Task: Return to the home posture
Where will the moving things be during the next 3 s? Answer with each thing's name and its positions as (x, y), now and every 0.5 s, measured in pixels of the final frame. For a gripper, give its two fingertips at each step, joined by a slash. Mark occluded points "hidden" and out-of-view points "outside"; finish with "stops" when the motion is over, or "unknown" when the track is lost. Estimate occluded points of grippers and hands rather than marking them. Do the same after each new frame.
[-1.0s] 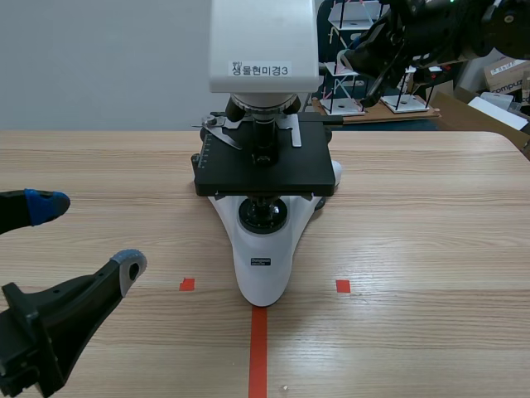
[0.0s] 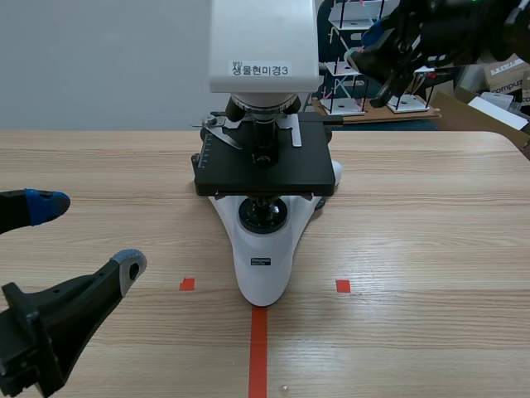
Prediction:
robot's right gripper: (358, 54)/(373, 36) (393, 95)/(467, 44) (407, 229)/(487, 179) (417, 281)/(500, 225) stops

